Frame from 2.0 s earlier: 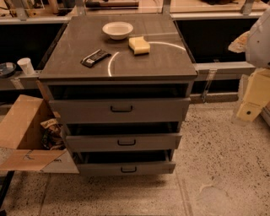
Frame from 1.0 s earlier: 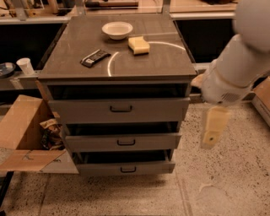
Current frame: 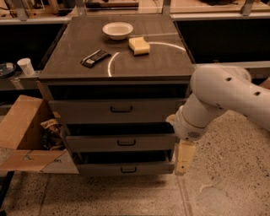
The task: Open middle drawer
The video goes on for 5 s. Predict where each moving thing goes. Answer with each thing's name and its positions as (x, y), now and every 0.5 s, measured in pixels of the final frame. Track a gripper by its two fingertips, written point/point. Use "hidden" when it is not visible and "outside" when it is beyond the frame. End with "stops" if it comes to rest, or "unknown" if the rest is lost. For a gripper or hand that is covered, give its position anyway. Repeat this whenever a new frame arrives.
robot gripper: (166, 120)/(179, 174) (161, 126)/(174, 175) (154, 136)/(168, 179) (153, 139)/(165, 181) (152, 136)/(163, 176) (152, 130)/(162, 168) (151, 126)/(159, 163) (151, 130)/(156, 160) (151, 132)/(153, 156) (151, 139)/(152, 155) (151, 139)/(152, 152)

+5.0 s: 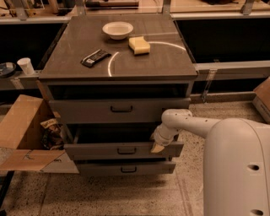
gray drawer with black handle: (124, 142) (124, 142) (124, 142) (124, 143) (124, 143) (124, 144) (124, 147) (124, 153) (124, 156) (124, 158) (124, 158)
robot gripper: (151, 139)/(152, 152) (151, 138)/(152, 151) (151, 139)/(153, 155) (151, 138)/(155, 160) (150, 131)/(158, 166) (150, 140)/(161, 175) (151, 148)/(162, 181) (153, 159)/(160, 177) (155, 165)/(160, 178) (156, 169)/(160, 182) (157, 170)/(161, 184)

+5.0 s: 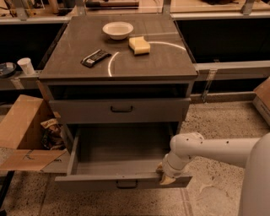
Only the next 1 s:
robot gripper: (157, 170)/(161, 184) (156, 168)/(164, 189) (156, 159)/(172, 200)

